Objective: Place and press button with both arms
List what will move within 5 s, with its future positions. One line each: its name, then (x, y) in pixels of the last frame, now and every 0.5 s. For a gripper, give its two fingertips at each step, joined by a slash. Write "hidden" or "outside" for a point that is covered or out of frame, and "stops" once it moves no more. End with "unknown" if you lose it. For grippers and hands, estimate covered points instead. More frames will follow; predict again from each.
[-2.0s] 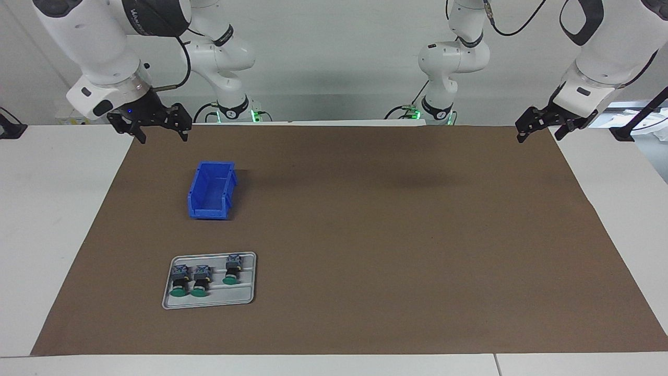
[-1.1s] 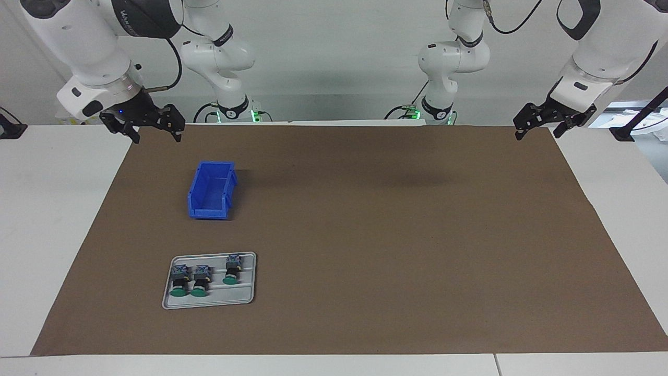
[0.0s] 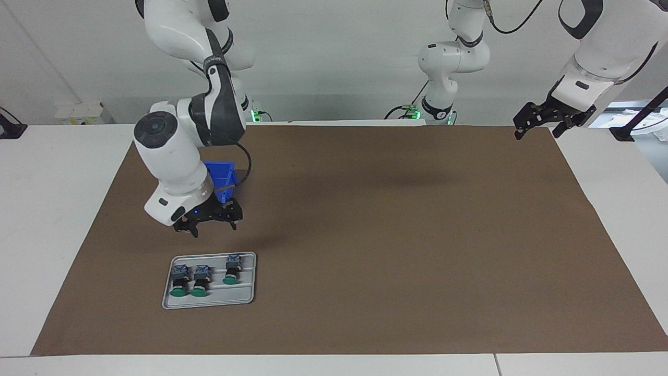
green-capped push button: (233, 269) (233, 269) (233, 269) (233, 269) (233, 269) (228, 262) (240, 243) (291, 208) (332, 190) (337, 200) (336, 212)
robot's right gripper: (195, 231)/(231, 224) (214, 260)/(245, 254) (218, 274)/(246, 269) (217, 274)/(242, 269) (218, 273)/(242, 269) (225, 265)/(238, 263) (226, 237)/(241, 234) (289, 201)/(303, 203) (333, 181)/(345, 187) (341, 195)/(346, 205) (340, 209)/(342, 219)

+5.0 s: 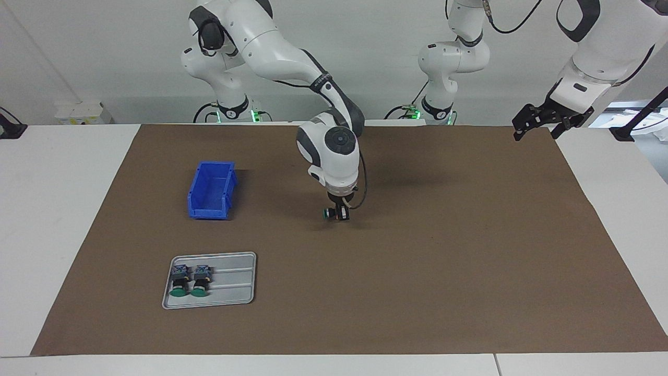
robot's left gripper: (520, 138)/(555, 136) (520, 138)/(555, 136) (519, 138)/(555, 136) (517, 140)/(551, 136) (494, 147)/(524, 135) (460, 156)/(485, 138) (441, 163)/(462, 143) (412, 178)/(427, 154) (372, 193)/(377, 167) (339, 207)/(339, 182) (335, 215)/(333, 191)
robot's right gripper: (340, 209)/(342, 220) (339, 207)/(341, 220) (341, 200)/(344, 220) (321, 185)/(323, 208) (267, 172)/(275, 196) (198, 145)/(216, 164) (146, 140)/(177, 150) (147, 141)/(182, 146) (145, 137)/(182, 139) stops

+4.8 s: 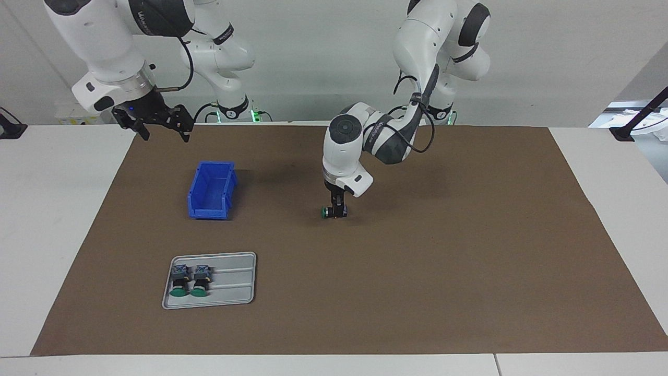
green-capped push button: (334, 212) (334, 212) (334, 212) (334, 212) (336, 212) (338, 212) (344, 210) (345, 211) (345, 212) (348, 211) (358, 211)
robot's left gripper: (337, 213)/(336, 188) (331, 217)/(330, 193) (328, 218)/(327, 197) (329, 218)/(328, 202) (328, 215)/(328, 207) (332, 216)/(332, 208) (338, 215)/(338, 206) (336, 221)/(336, 212) (338, 216)/(338, 208) (341, 214)/(340, 206) (353, 214)/(352, 206)

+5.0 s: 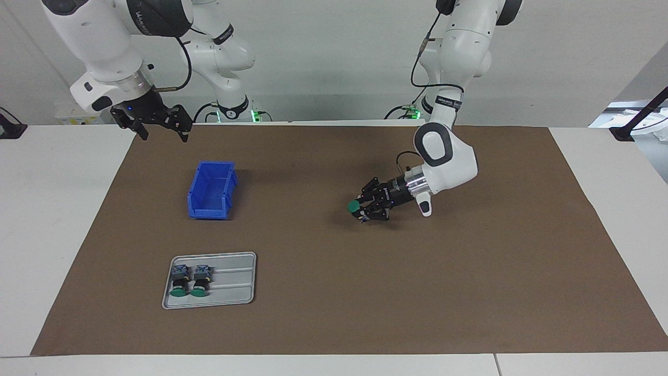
robot's left gripper: (355, 214)/(353, 206) (360, 212)/(358, 203) (357, 208)/(355, 200) (350, 204)/(348, 196) (350, 206)/(348, 198) (351, 206)/(349, 198) (351, 207)/(349, 197) (355, 211)/(351, 197) (362, 216)/(354, 194) (368, 212)/(358, 192) (381, 207)/(372, 190)

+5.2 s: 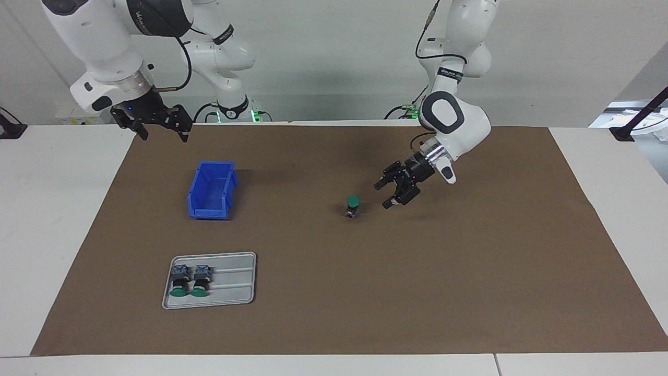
robot's left gripper: (386, 207)/(379, 190) (405, 210)/(402, 195) (414, 204)/(423, 193) (420, 197)/(442, 188) (390, 189)/(409, 183) (366, 191)/(367, 190) (358, 198)/(358, 198) (355, 202)/(355, 202) (354, 204)/(354, 204) (354, 203)/(358, 202) (374, 197)/(396, 189)

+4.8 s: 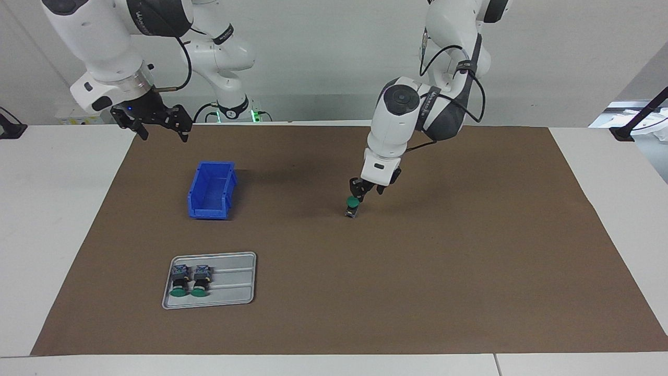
green-capped push button: (353, 207) (353, 207) (353, 207) (353, 207) (353, 207) (353, 207) (353, 207) (349, 206) (326, 199) (247, 178) (208, 184)
robot's left gripper: (364, 199)/(382, 192) (406, 194)/(434, 186) (474, 182)/(505, 176) (515, 159)/(547, 153) (521, 147)/(553, 141) (523, 145)/(556, 139) (525, 143)/(557, 137) (526, 143)/(558, 137) (530, 142)/(563, 137) (528, 142)/(562, 138) (523, 143)/(557, 139)
robot's right gripper: (148, 137)/(185, 139) (148, 137)/(185, 139) (165, 133)/(201, 130) (273, 151)/(308, 154) (338, 188)/(367, 198) (341, 196)/(365, 207) (340, 199)/(361, 209) (344, 203)/(357, 209) (322, 200)/(332, 202) (241, 176)/(252, 175) (200, 185)/(211, 183)

